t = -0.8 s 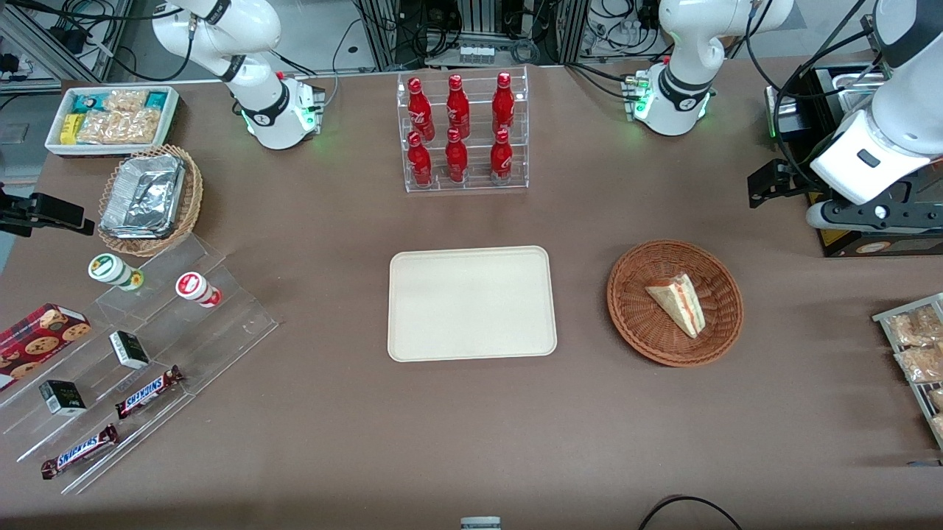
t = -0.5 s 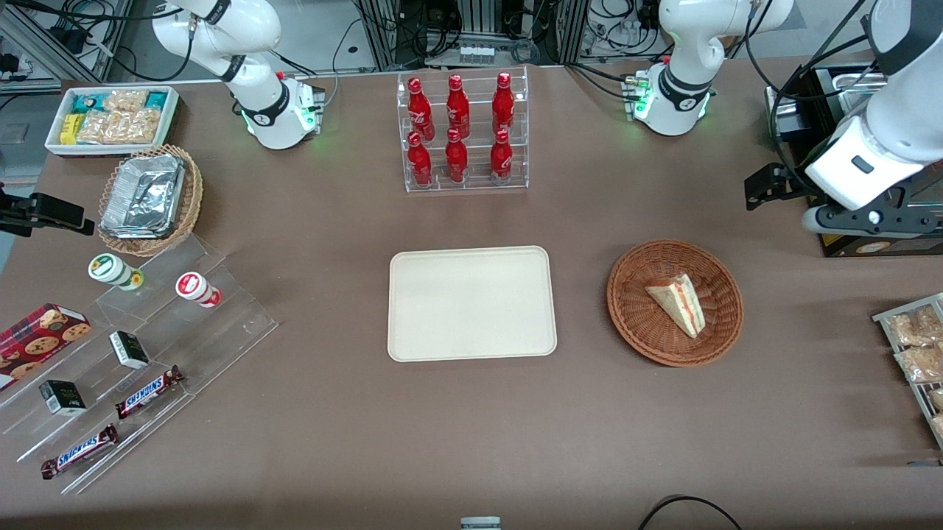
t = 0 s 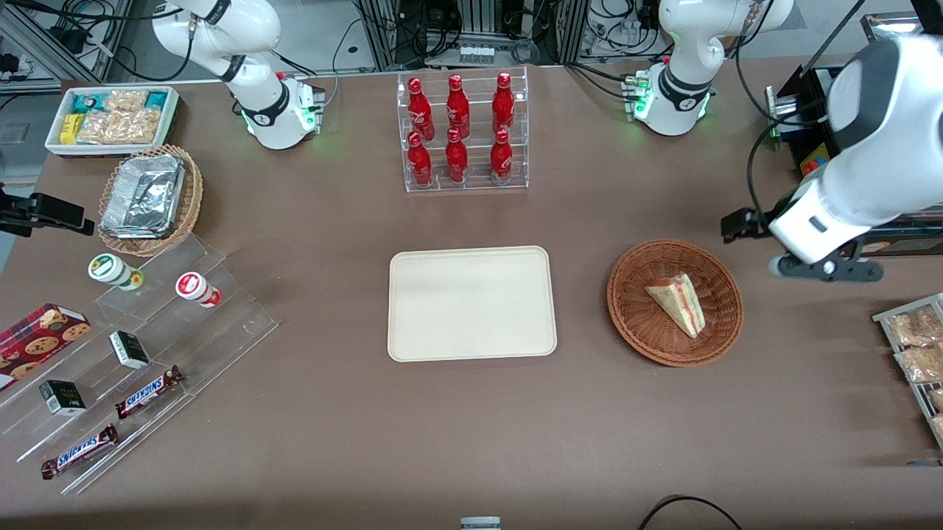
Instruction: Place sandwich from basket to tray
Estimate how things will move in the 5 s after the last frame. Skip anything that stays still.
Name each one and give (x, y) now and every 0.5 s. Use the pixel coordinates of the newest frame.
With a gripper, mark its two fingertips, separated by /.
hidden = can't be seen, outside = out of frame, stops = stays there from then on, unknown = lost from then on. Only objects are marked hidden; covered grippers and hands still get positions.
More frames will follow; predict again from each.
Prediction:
triangular sandwich: (678, 303) (678, 303) (678, 303) (678, 303) (678, 303) (678, 303) (678, 303) (687, 303) (665, 304) (596, 309) (528, 303)
gripper: (727, 239)/(782, 242) (706, 262)/(756, 265) (691, 276)/(737, 273) (677, 288)/(711, 267) (674, 296)/(702, 270) (667, 302)/(693, 275) (667, 300)/(684, 282) (679, 292)/(686, 285) (668, 292)/(673, 288) (588, 290)/(595, 287) (522, 285)/(529, 283)

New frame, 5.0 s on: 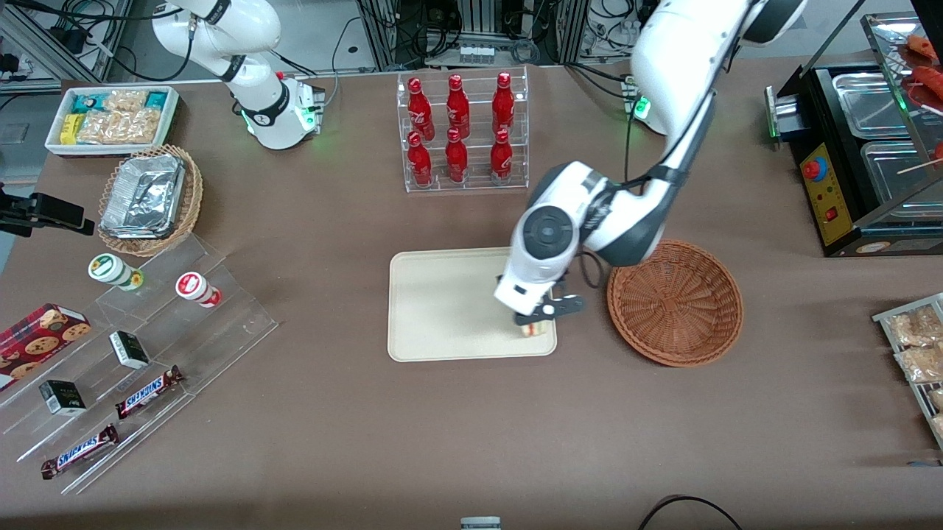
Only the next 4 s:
triangular sandwich: (530, 303) (493, 300) (473, 301) stops
gripper: (527, 286)/(533, 284) (478, 282)/(484, 280) (466, 286)/(472, 284) (465, 290)/(471, 288) (447, 294)/(480, 283) (454, 289)/(497, 275) (509, 307)/(556, 295) (600, 299)/(651, 293) (675, 277)/(729, 277)

